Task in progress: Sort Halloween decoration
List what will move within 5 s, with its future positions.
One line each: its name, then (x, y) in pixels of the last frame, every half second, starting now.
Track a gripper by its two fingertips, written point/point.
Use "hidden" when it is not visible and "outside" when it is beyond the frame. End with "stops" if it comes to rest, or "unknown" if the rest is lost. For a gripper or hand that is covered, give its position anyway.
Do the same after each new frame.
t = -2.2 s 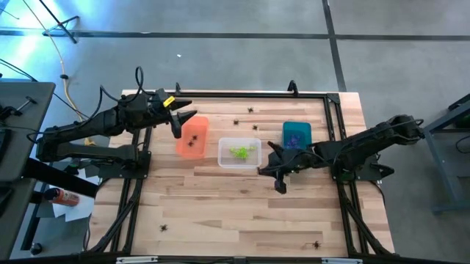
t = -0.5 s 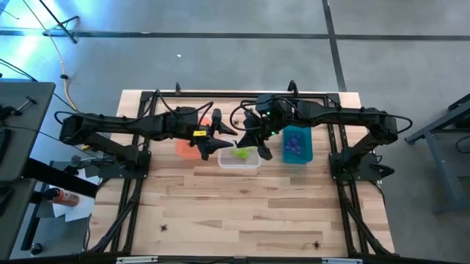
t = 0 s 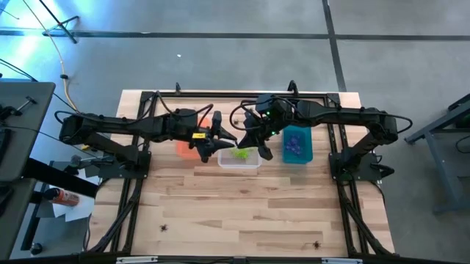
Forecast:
black toy spider: (236, 144) (236, 144) (223, 140) (209, 135) hidden hidden hidden (198, 143) stops
robot's left gripper: (237, 140)/(234, 145) (240, 144)/(239, 148) (239, 145)/(239, 146) (219, 133)/(219, 133) (191, 143)/(191, 143) (195, 142)/(195, 142) (197, 144)/(197, 144) (197, 138)/(196, 145) (197, 122)/(200, 132) (193, 106)/(199, 114) (193, 101)/(199, 109)
robot's right gripper: (239, 147)/(239, 147) (240, 148)/(240, 148) (240, 146)/(240, 146) (258, 127)/(260, 115) (264, 140)/(268, 131) (257, 142)/(260, 133) (256, 142)/(260, 133) (256, 142)/(260, 132) (256, 142)/(259, 131) (254, 133)/(260, 125) (251, 129)/(260, 124)

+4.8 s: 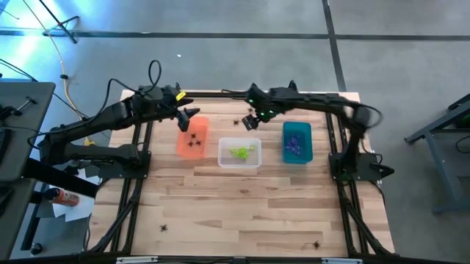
black toy spider: (255, 127) (255, 127) (256, 128) (260, 143) (263, 153) (263, 153) (263, 153) (263, 153) (263, 153) (263, 153) hidden
robot's right gripper: (250, 124)/(260, 119) (252, 129)/(262, 123) (253, 128)/(260, 124) (258, 126)/(258, 126) (261, 120)/(262, 119) (269, 132)/(269, 131) (265, 157)/(265, 156) (268, 166)/(267, 158) (267, 157)/(265, 148) (266, 158)/(264, 150) (265, 154)/(265, 153)

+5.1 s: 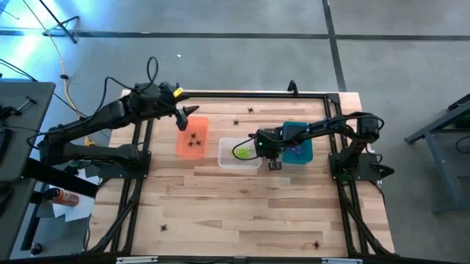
black toy spider: hidden (270, 136) (253, 135) (238, 134) (235, 134) (233, 134) (226, 134) (208, 132) (194, 135) hidden hidden
robot's left gripper: (192, 97)/(198, 106) (189, 85)/(195, 96) (212, 103)/(211, 116) (234, 122)/(231, 133) (235, 127)/(231, 138) (235, 131)/(233, 137) (236, 135)/(236, 135) (220, 126)/(220, 126) (192, 126)/(192, 126) (197, 132)/(197, 132) (201, 131)/(201, 131)
robot's right gripper: (266, 153)/(266, 153) (274, 135)/(274, 135) (256, 135)/(256, 135) (242, 134)/(242, 134) (236, 134)/(236, 134) (236, 133)/(236, 133) (235, 133)/(235, 133) (252, 121)/(253, 113) (261, 121)/(264, 110) (259, 119)/(262, 109) (256, 117)/(260, 107)

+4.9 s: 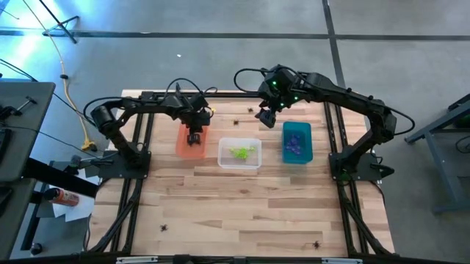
black toy spider: (164, 227) (164, 227) (164, 227) (164, 227) hidden hidden hidden hidden hidden (199, 140) (215, 136)
robot's left gripper: (202, 131)/(202, 131) (200, 127)/(199, 134) (198, 125)/(199, 133) (180, 172)/(179, 182) (167, 216)/(161, 227) (168, 222)/(164, 232) (167, 222)/(165, 232) (167, 228)/(167, 229) (180, 203)/(180, 203) (191, 139)/(191, 139) (214, 136)/(214, 136)
robot's right gripper: (256, 117)/(260, 107) (256, 116)/(260, 107) (270, 121)/(273, 110) (268, 148)/(269, 138) (263, 166)/(268, 156) (259, 177)/(265, 168) (258, 178)/(264, 169) (258, 178)/(264, 168) (255, 178)/(259, 168) (239, 167)/(240, 152) (236, 156)/(237, 140)

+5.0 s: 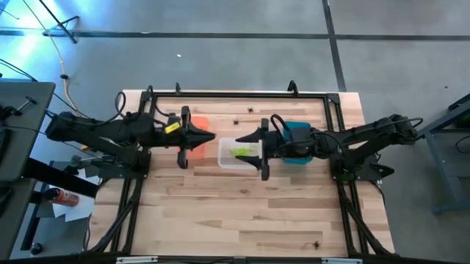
black toy spider: (215, 136) (203, 126) hidden hidden hidden hidden (196, 136) stops
robot's left gripper: (214, 136)/(214, 136) (203, 125)/(203, 125) (198, 134)/(198, 134) (200, 134)/(200, 134) (199, 133)/(199, 136) (200, 121)/(202, 129) (213, 110)/(213, 119) (212, 114)/(213, 124) stops
robot's right gripper: (236, 156)/(237, 140) (235, 138)/(238, 125) (237, 116)/(243, 105) (240, 121)/(245, 110) (240, 121)/(245, 110) (242, 121)/(247, 109) (253, 129)/(255, 118) (269, 170)/(269, 161) (306, 248)/(316, 243) (309, 248)/(322, 245) (312, 245)/(319, 243)

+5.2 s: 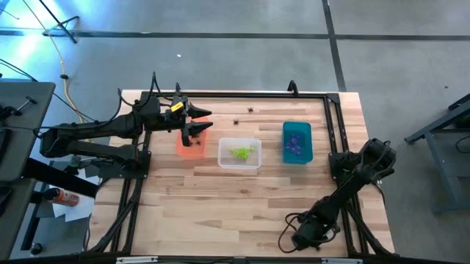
black toy spider: (316, 246) hidden hidden (241, 145) (237, 144) (233, 142) (233, 143) (229, 132) hidden hidden hidden
robot's left gripper: (212, 114)/(213, 123) (211, 113)/(213, 122) (211, 111)/(212, 121) (215, 118)/(215, 128) (231, 131)/(228, 142) (234, 139)/(229, 149) (232, 143)/(232, 143) (228, 133)/(228, 133) (198, 134)/(198, 134) (187, 139)/(187, 139) (192, 137)/(192, 137)
robot's right gripper: (316, 243)/(317, 243) (309, 230)/(309, 230) (262, 177)/(262, 177) (244, 137)/(244, 137) (238, 135)/(238, 135) (234, 137)/(234, 137) (234, 138)/(234, 138) (234, 129)/(233, 124) (246, 115)/(248, 103) stops

